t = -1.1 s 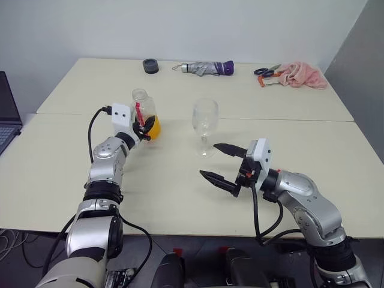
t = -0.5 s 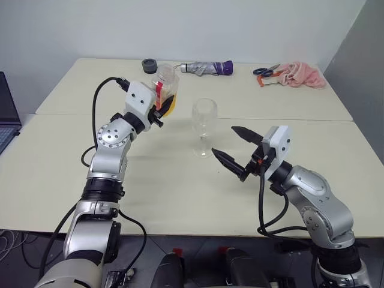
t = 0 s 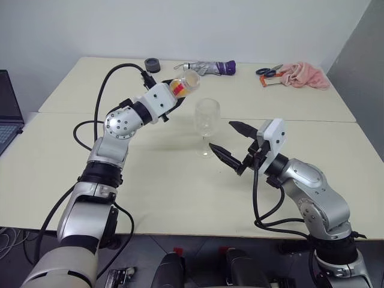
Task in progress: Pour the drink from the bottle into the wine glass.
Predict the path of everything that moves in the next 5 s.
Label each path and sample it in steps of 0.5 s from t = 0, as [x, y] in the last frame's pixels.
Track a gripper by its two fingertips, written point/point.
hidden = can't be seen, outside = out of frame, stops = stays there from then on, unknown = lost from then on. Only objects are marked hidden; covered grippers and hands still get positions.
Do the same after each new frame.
clear plastic juice bottle: [181, 85] [182, 88] [182, 85] [181, 82] [181, 80] [180, 79] [180, 74] stops
left gripper: [173, 79]/[185, 97] [181, 76]/[182, 98] [182, 73]/[179, 95] [184, 69]/[179, 92] [185, 69]/[179, 92] [184, 68]/[178, 91] [184, 63]/[177, 86] stops
right gripper: [209, 143]/[229, 122] [212, 140]/[233, 121] [224, 137]/[245, 116] [225, 143]/[245, 121] [221, 148]/[241, 125] [220, 145]/[240, 123] [215, 150]/[235, 127] [212, 153]/[231, 130] stops

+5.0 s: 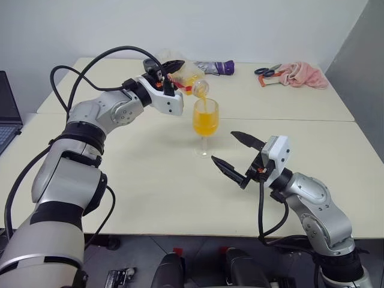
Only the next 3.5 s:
clear plastic juice bottle: [181, 73] [181, 73] [189, 74] [166, 91] [137, 113] [130, 123] stops
left gripper: [185, 61]/[178, 85] [185, 61]/[178, 85] [188, 59]/[185, 83] [159, 82]/[167, 97] [125, 111]/[145, 115] [117, 121]/[141, 123] [118, 127]/[144, 132] [111, 139]/[138, 142]
right gripper: [211, 156]/[230, 133] [211, 156]/[230, 133] [209, 156]/[229, 131] [203, 156]/[221, 132] [194, 161]/[209, 135] [192, 158]/[208, 135] [196, 167]/[211, 143] [223, 161]/[242, 145]

